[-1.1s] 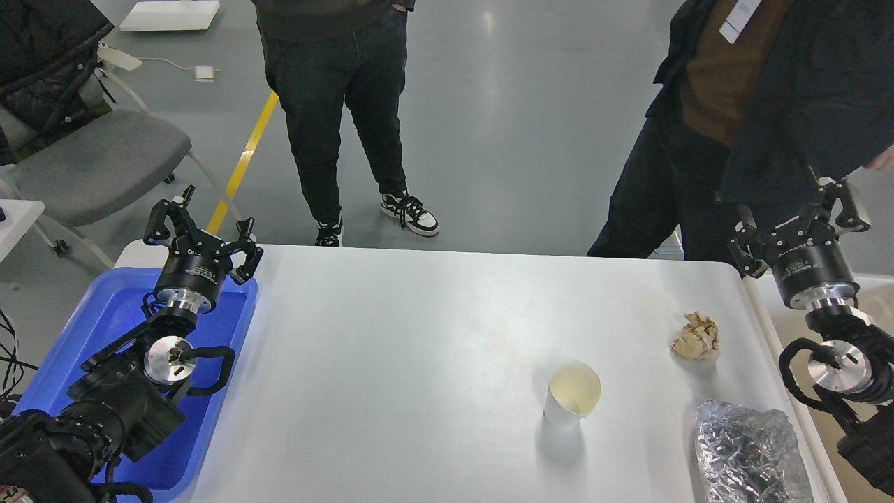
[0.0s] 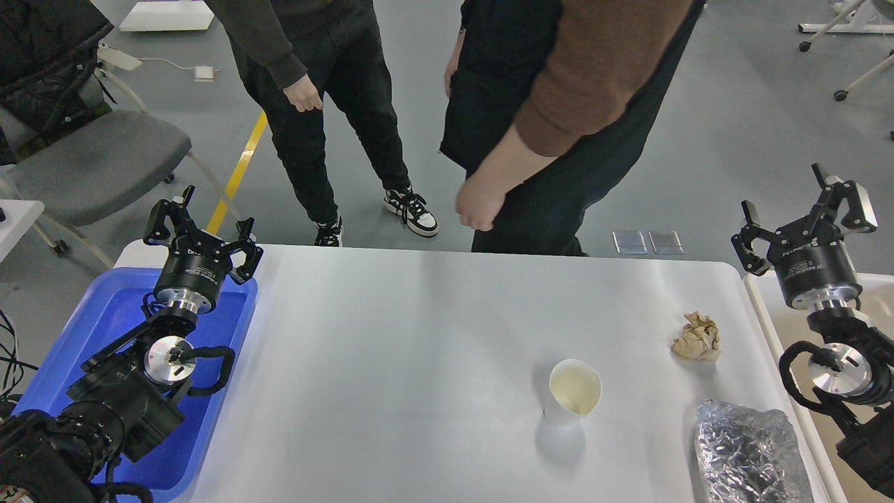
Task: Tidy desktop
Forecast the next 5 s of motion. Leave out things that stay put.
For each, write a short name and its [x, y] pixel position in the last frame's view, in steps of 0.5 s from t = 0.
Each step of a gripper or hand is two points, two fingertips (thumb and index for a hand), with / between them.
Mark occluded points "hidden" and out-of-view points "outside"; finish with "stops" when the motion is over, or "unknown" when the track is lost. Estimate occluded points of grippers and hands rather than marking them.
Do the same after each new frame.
white paper cup: [571, 394] [571, 394] [571, 394] [571, 394] [571, 394] [571, 394] [571, 394] [572, 393] [577, 388] [574, 327] [572, 212]
hand (person in brown sleeves) on the left: outside outside outside outside outside [185, 184]/[180, 197] [173, 171]/[169, 182] [118, 137]/[116, 148] [89, 109]/[89, 119] [38, 27]/[42, 39] outside
hand (person in brown sleeves) on the right: [458, 210]/[465, 224] [323, 154]/[343, 182] outside [251, 106]/[250, 124] [170, 151]/[179, 162] outside outside [124, 115]/[138, 128] [100, 77]/[115, 91] [42, 13]/[56, 28] outside
hand (person in black-and-white sneakers): [320, 102]/[310, 109] outside outside outside outside [384, 84]/[377, 88] [426, 60]/[420, 67] [583, 22]/[576, 29] outside outside outside
robot's right gripper: [830, 165]/[762, 198] [820, 168]/[753, 200] [840, 144]/[773, 182] [714, 104]/[708, 151] [606, 213]/[639, 209] [563, 340]/[590, 313] [560, 377]/[586, 349] [563, 375]/[571, 366] [577, 366]/[577, 366] [567, 339]/[567, 339] [575, 202]/[575, 202]

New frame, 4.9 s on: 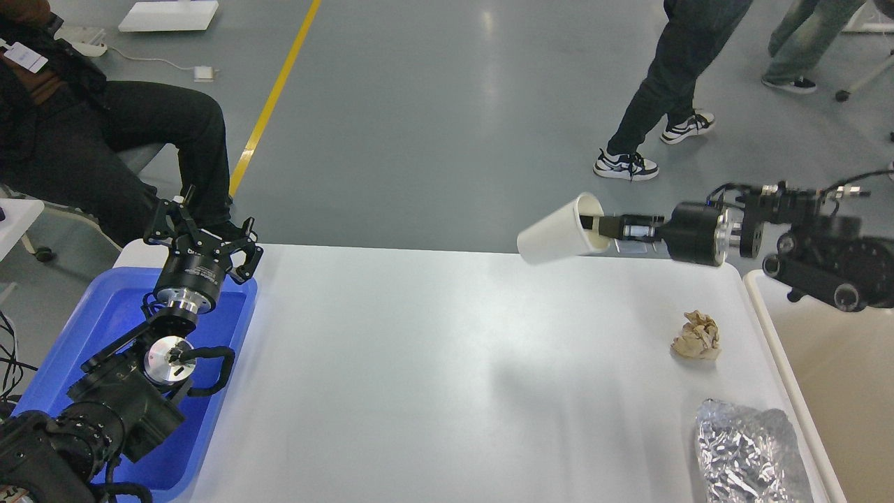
white paper cup: [564, 231] [614, 120] [787, 80] [887, 145] hidden hidden [884, 421] hidden hidden hidden hidden
robot's right gripper: [570, 229]/[570, 229] [640, 96]/[640, 96] [822, 66]/[822, 66] outside outside outside outside outside outside outside/[818, 31] [741, 147]/[697, 191]

